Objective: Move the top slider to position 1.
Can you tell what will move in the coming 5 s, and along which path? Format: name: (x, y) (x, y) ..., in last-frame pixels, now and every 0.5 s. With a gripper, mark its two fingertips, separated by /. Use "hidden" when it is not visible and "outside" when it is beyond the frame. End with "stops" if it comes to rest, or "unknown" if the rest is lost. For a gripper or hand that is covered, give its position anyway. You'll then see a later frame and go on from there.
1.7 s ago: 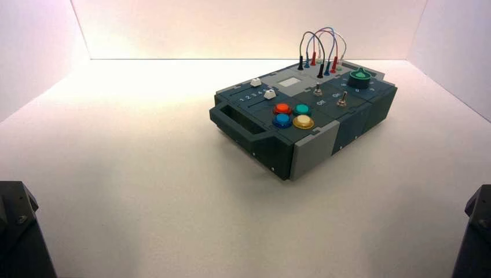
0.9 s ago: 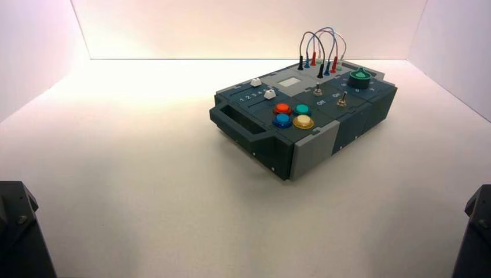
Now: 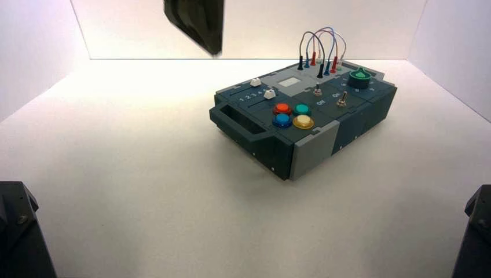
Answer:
dark control box with buttons and wires: (303, 114) (303, 114) (303, 114) (303, 114) (303, 114) (302, 114) (296, 113) (281, 106) (270, 97) (266, 92) (265, 93)
white slider knob: (255, 82) hidden hidden hidden (255, 82) hidden hidden (239, 73) (232, 64) (228, 60) (226, 61)
black gripper: (213, 55)/(218, 55) (221, 78)/(225, 78) (229, 101)/(233, 101) (233, 118)/(237, 119) (228, 116)/(232, 118) (227, 117)/(231, 118) (218, 113)/(222, 115) (201, 102)/(205, 104) (192, 90)/(195, 92) (189, 86)/(192, 87) (188, 88)/(191, 89)

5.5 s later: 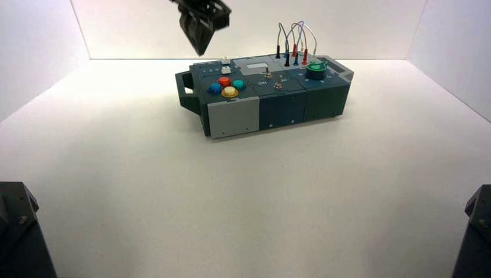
white slider knob: (226, 61) (226, 61) (226, 61) (226, 61) (226, 61) (226, 61) (225, 61) (223, 61) (220, 61) (215, 62) (208, 63)
black gripper: (199, 55)/(202, 55) (189, 12)/(192, 12) (163, 8)/(166, 8) (181, 9)/(184, 9) (213, 45)/(216, 45) (226, 48)/(228, 49) (231, 54)/(234, 54) (228, 60)/(230, 61) (227, 63)/(229, 63) (223, 64)/(225, 65) (215, 65)/(217, 66)

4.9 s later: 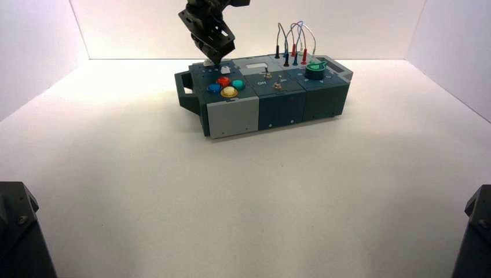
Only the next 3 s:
black gripper: (216, 64)/(218, 65) (211, 67)/(213, 67) (207, 68)/(209, 68) (207, 60)/(210, 61) (212, 41)/(215, 41) (208, 16)/(211, 16) outside

